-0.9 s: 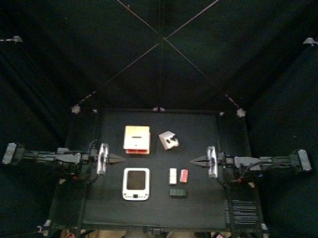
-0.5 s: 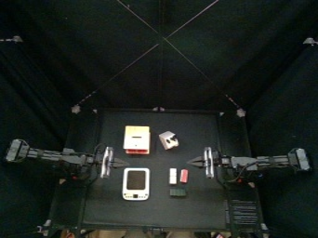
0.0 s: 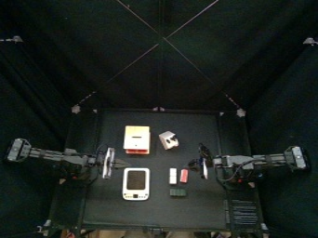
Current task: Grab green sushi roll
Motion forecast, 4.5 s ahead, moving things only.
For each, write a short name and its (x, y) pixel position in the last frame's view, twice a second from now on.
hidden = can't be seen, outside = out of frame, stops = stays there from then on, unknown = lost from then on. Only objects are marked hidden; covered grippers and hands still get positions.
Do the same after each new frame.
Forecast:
robot's right gripper: (189, 167) (188, 171) (187, 177) (191, 185) (188, 192) (183, 194) (179, 194) stops

